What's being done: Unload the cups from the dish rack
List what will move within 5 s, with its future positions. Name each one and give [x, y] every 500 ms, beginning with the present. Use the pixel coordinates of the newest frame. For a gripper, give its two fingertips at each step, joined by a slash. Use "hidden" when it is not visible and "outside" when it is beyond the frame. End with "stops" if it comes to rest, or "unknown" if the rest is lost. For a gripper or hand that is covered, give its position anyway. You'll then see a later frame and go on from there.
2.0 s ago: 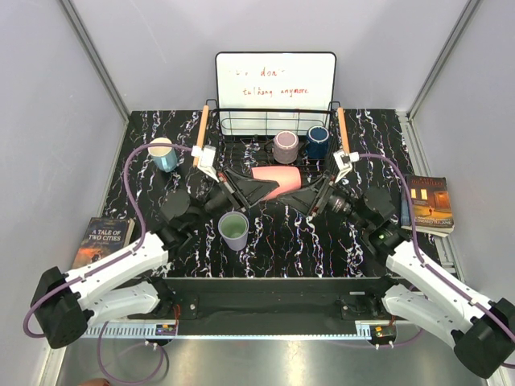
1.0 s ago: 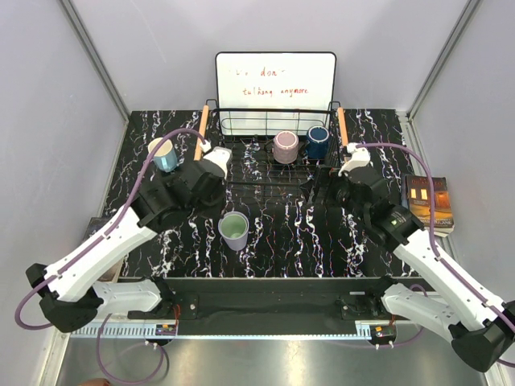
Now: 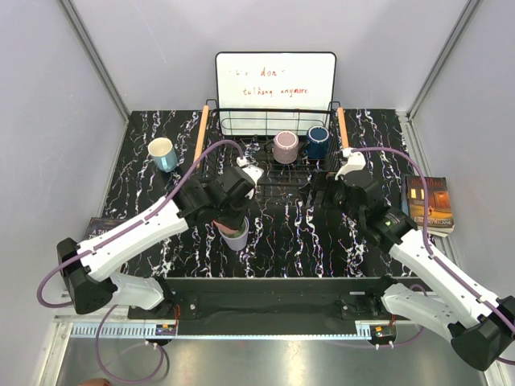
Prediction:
robot's left gripper: [240, 221]/[241, 222] [242, 224]/[247, 226] [231, 202]/[250, 212] [201, 177]/[231, 184] [208, 190]/[237, 196] [212, 191]/[242, 198] [213, 193]/[243, 200] [216, 195]/[245, 202] [217, 196]/[246, 203] stops
robot's right gripper: [300, 190]/[326, 190] [298, 190]/[324, 190] [298, 188]/[325, 187] [279, 143]/[308, 140] [278, 126]/[304, 124] [275, 138]/[300, 136] [282, 142]/[307, 140] [286, 146]/[311, 145] [282, 144]/[307, 143] [281, 144]/[298, 143] [276, 147]/[300, 146]

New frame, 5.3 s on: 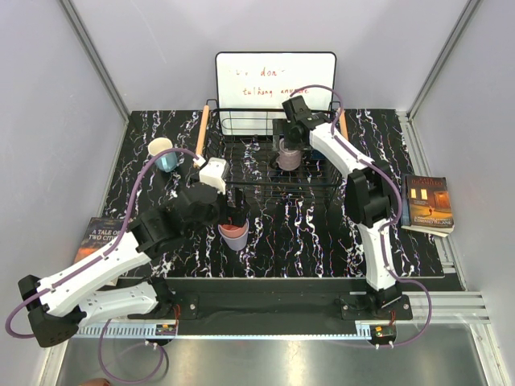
mauve mug: [289, 154] [290, 154] [286, 153] [283, 153] [281, 150] [283, 141] [287, 140] [280, 136] [287, 144] [285, 157] [281, 164]
robot's left gripper: [221, 199]/[249, 206] [222, 200]/[250, 207] [222, 201]/[250, 208] [222, 201]/[250, 209] [221, 200]/[249, 207] [221, 194]/[249, 200] [224, 174]/[252, 175] [223, 167]/[246, 163] [234, 153]/[247, 149] [257, 151]/[264, 150] [269, 156]/[275, 157]
robot's right gripper: [278, 150]/[303, 149] [279, 154]/[304, 153] [275, 153]/[296, 152] [274, 153]/[296, 152] [270, 152]/[292, 150] [271, 142]/[294, 143] [282, 140]/[299, 146] [282, 137]/[291, 144] [292, 146]/[294, 151] [289, 166]/[292, 168] [284, 168]/[288, 171]

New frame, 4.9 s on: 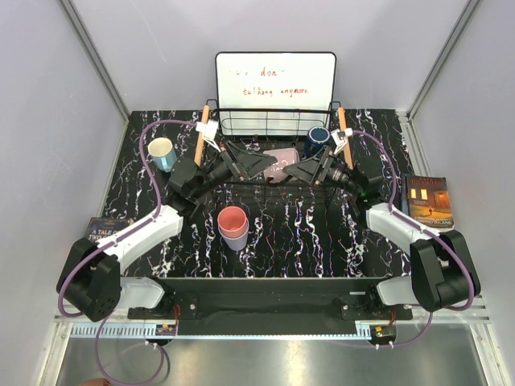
mauve mug: [281, 164] [282, 163] [278, 161] [271, 161] [270, 163] [272, 164] [264, 165] hidden hidden hidden [158, 183]
robot's left gripper: [269, 156]/[275, 157] [256, 150]/[266, 152] [270, 158]/[277, 160] [279, 162]/[280, 162] [280, 161]/[282, 161] [282, 162]/[282, 162] [276, 164]/[277, 165] [255, 145]/[257, 146] [188, 146]/[192, 145] [166, 162]/[169, 162] [164, 180]/[167, 179]
robot's right gripper: [284, 168]/[288, 171] [286, 167]/[291, 169] [281, 165]/[285, 166] [275, 167]/[276, 168] [275, 172]/[276, 171] [276, 175]/[278, 173] [275, 180]/[280, 178] [280, 172]/[293, 169] [288, 168]/[307, 170] stops

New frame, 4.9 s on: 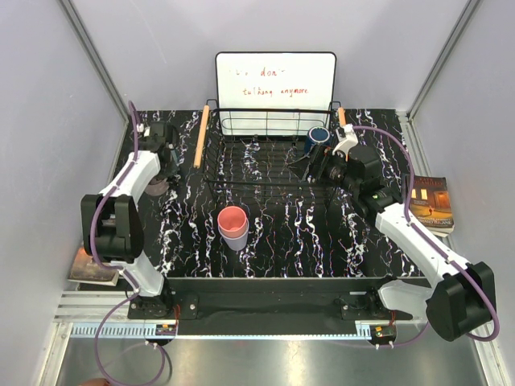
robot's left gripper: [164, 177]/[167, 175] [168, 185]/[171, 184] [171, 187]/[174, 186] [169, 187]/[174, 185] [154, 178]/[170, 168] [174, 166]/[200, 160] [189, 177]/[216, 174] [193, 179]/[220, 177] [195, 180]/[221, 178] stops
robot's right gripper: [288, 166]/[306, 169] [287, 167]/[305, 170] [286, 168]/[305, 171] [286, 168]/[304, 171] [289, 169]/[308, 173] [294, 141]/[319, 146] [295, 126]/[321, 129] [296, 137]/[322, 140] [299, 163]/[320, 165] [301, 157]/[317, 160] [310, 161]/[314, 162]

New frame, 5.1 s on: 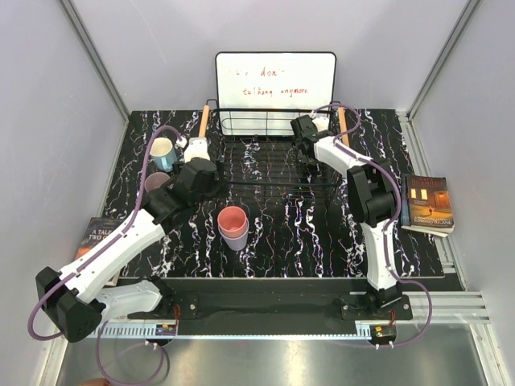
dark blue mug: hidden hidden [297, 132] [288, 135] [298, 141] [293, 143] [292, 145] [289, 147] [283, 150] [283, 149] [247, 145]
robot's left gripper: [197, 183]/[223, 181] [198, 184]/[224, 182] [198, 184]/[224, 182] [209, 175]/[234, 172] [224, 160]/[240, 154] [248, 146]/[255, 143] [261, 136]/[268, 136] [274, 145]/[282, 145] [285, 145]/[287, 145] [288, 147]/[289, 147] [253, 140]/[254, 140]
robot's right gripper: [311, 161]/[313, 161] [307, 164]/[310, 164] [297, 152]/[300, 152] [284, 159]/[287, 159] [288, 162]/[289, 163] [284, 163]/[284, 163] [284, 170]/[284, 170] [279, 174]/[279, 175] [274, 176]/[275, 177] [272, 177]/[273, 178] [276, 171]/[285, 167]

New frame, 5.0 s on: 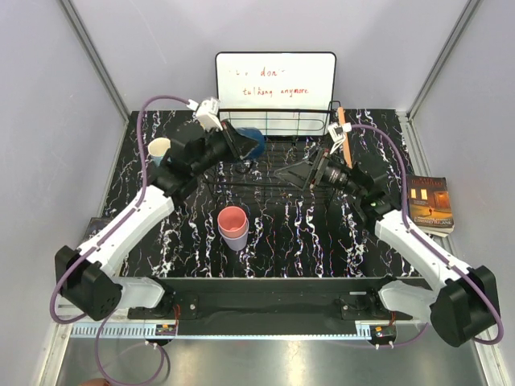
dark blue mug: [247, 145] hidden hidden hidden [136, 171] [136, 176] [136, 178] [136, 178] [136, 178] hidden [136, 178]
robot's left gripper: [255, 141]/[257, 141] [185, 122]/[187, 122] [149, 143]/[151, 142] [137, 161]/[139, 160] [140, 162]/[141, 161] [142, 169]/[143, 168] [144, 173]/[145, 171] [138, 174]/[148, 165] [126, 145]/[144, 127] [173, 161]/[203, 152] [193, 179]/[224, 177]
robot's right gripper: [275, 171]/[283, 167] [280, 171]/[295, 172] [280, 172]/[297, 173] [278, 173]/[294, 174] [276, 173]/[291, 175] [275, 175]/[290, 178] [275, 175]/[290, 177] [275, 175]/[290, 177] [275, 174]/[290, 177] [288, 162]/[312, 165] [307, 150]/[337, 152]

